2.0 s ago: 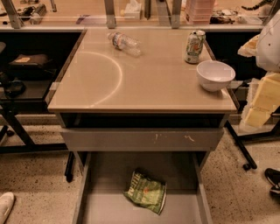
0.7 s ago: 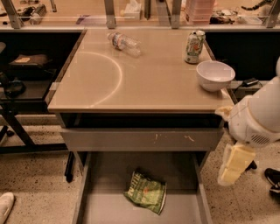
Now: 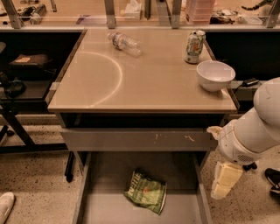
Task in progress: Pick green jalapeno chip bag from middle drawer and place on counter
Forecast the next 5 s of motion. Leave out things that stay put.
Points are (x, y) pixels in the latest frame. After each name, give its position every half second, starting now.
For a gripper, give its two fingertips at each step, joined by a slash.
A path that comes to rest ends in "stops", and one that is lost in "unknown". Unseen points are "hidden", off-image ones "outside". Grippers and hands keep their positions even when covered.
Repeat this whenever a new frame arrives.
robot gripper: (207, 129)/(215, 196) (196, 144)/(203, 206) (185, 159)/(191, 215) (178, 170)/(182, 222) (176, 174)/(180, 222) (173, 175)/(174, 222) (166, 173)/(163, 217) (159, 174)/(155, 217) (154, 173)/(150, 217) (149, 176)/(145, 214) (144, 182)/(142, 206)

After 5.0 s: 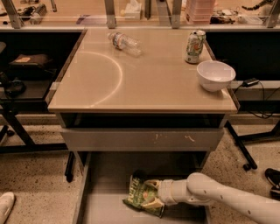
green jalapeno chip bag: (144, 195) (143, 196) (143, 196) (149, 190) (155, 184) (168, 168) (181, 148) (182, 138) (181, 127) (180, 118) (179, 116)
robot gripper: (144, 182)/(142, 206) (144, 188)/(142, 198) (143, 191)/(142, 196) (149, 184)/(148, 190) (155, 178)/(154, 183) (168, 160)/(167, 167) (180, 139)/(179, 147) (183, 129)/(182, 138) (181, 118)/(181, 127) (179, 109)/(179, 120) (178, 107)/(178, 117)

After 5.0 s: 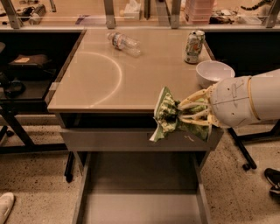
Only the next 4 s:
green jalapeno chip bag: (179, 116) (177, 102) (168, 81) (151, 67) (139, 62) (141, 68) (144, 70) (144, 71) (143, 73)
robot gripper: (178, 107)/(178, 117) (177, 94)/(178, 104) (167, 73)/(168, 81) (150, 58)/(150, 67) (138, 54)/(138, 62) (142, 59)/(141, 66) (145, 60)/(144, 68) (146, 58)/(143, 71) (147, 52)/(141, 79)

